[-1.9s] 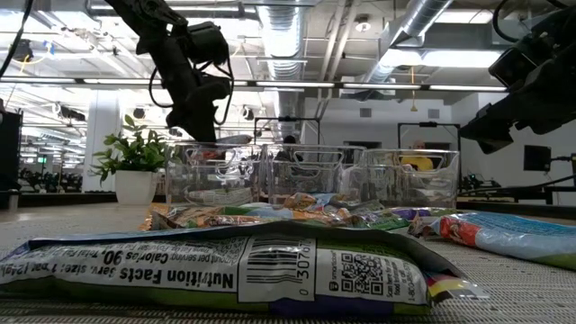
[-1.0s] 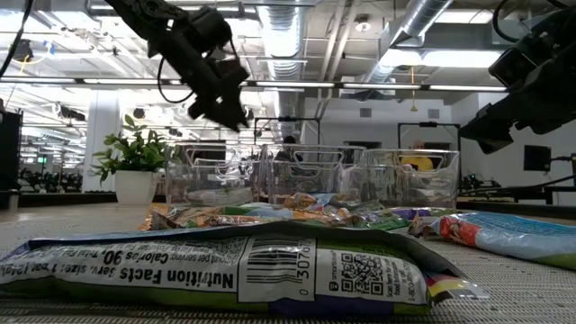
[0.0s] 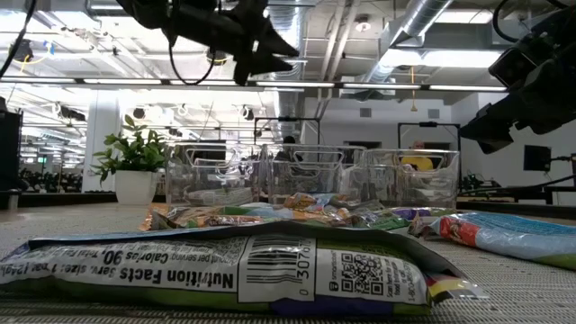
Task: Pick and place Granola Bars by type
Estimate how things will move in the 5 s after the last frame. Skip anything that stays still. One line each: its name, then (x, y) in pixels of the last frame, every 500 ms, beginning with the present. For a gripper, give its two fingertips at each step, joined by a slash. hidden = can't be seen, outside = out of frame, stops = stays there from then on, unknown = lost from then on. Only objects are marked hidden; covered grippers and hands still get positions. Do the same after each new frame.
green and purple granola bar: (232, 272) (232, 272) (232, 272) (232, 272) (232, 272) (232, 272) (232, 272) (259, 276) (268, 273) (277, 269) hidden
robot's left gripper: (293, 66)/(299, 55) outside outside outside (208, 68)/(153, 13) (191, 158)/(97, 93) (226, 207)/(165, 197) (193, 275)/(100, 290) (198, 284)/(124, 304) (193, 290)/(152, 300) outside

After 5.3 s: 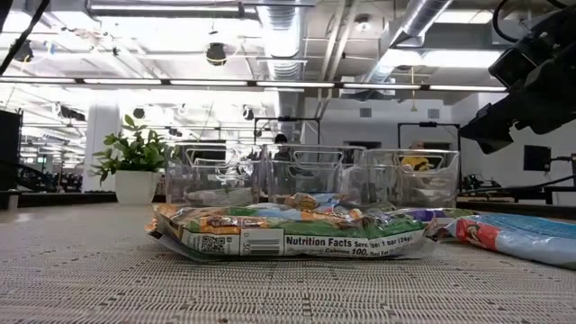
green and purple granola bar: hidden hidden hidden (401, 46) (404, 88) (401, 125) (403, 146) (408, 166) (412, 186) (414, 193) (414, 193)
robot's left gripper: outside outside outside (396, 54)/(401, 48) (397, 94)/(402, 90) (394, 138)/(399, 137) (390, 143)/(397, 140) (393, 132)/(402, 128) (420, 49)/(431, 38) (441, 31)/(453, 12) (472, 50)/(488, 20)

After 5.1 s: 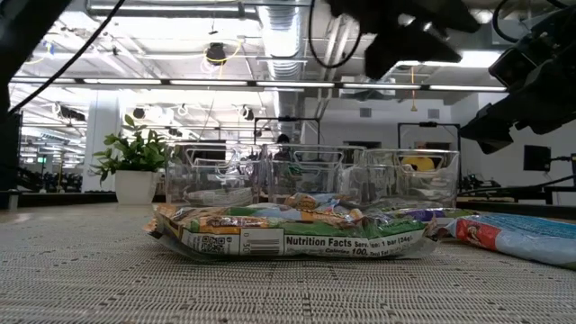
blue and orange granola bar: (254, 221) (254, 221) (254, 221) (254, 221) (263, 221) (273, 220) (280, 220) (339, 125) (402, 23) hidden hidden
green and orange granola bar: (293, 237) (293, 237) (293, 237) (293, 237) (306, 235) (319, 235) (326, 236) stops
robot's left gripper: (465, 57)/(480, 27) (336, 131)/(342, 107) (234, 177)/(223, 159) (219, 185)/(203, 175) (221, 220)/(202, 217) (244, 228)/(232, 230) (235, 230)/(229, 232) (279, 203)/(278, 200) (409, 39)/(416, 22) outside outside

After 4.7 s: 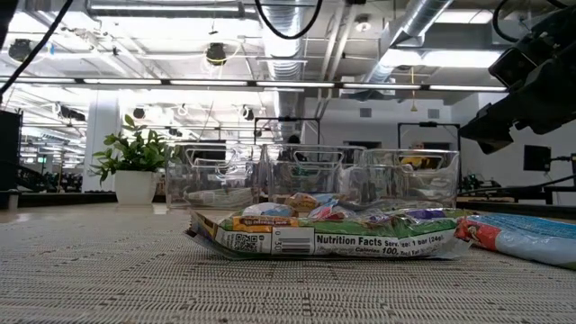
blue and orange granola bar: hidden (395, 51) (376, 77) (343, 120) (312, 161) (304, 186) (304, 199) stops
robot's left gripper: outside (422, 16)/(427, 7) (350, 94)/(354, 91) (331, 118)/(335, 115) (303, 157)/(307, 155) (296, 162)/(300, 159) (307, 155)/(317, 147) (358, 90)/(366, 75) (384, 66)/(391, 47) (428, 25)/outside (371, 74)/(390, 28)

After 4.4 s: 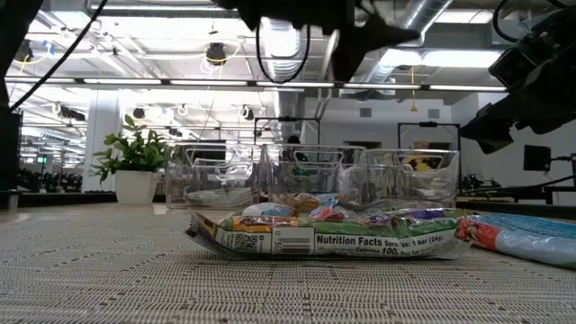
green and orange granola bar: (327, 236) (327, 236) (327, 236) (327, 236) (342, 235) (345, 235) (345, 235) (350, 235) (353, 234) (376, 199) hidden
robot's left gripper: (421, 33)/outside (395, 55)/(414, 3) (286, 101)/(290, 60) (310, 177)/(318, 141) (358, 227)/(382, 210) (324, 198)/(338, 190) (317, 215)/(328, 214) (326, 258)/(341, 267) (323, 262)/(333, 269) (332, 239)/(337, 240) outside

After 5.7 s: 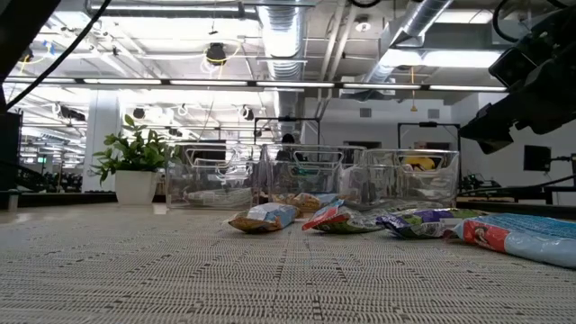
green and orange granola bar: hidden (470, 13) (397, 78) (351, 129) (320, 147) (304, 170) (308, 194) stops
robot's left gripper: outside (483, 11)/(489, 2) (403, 79)/(407, 75) (350, 133)/(352, 130) (301, 155)/(303, 154) (301, 154)/(305, 152) (329, 145)/(335, 141) (405, 71)/(411, 59) (444, 10)/outside outside outside

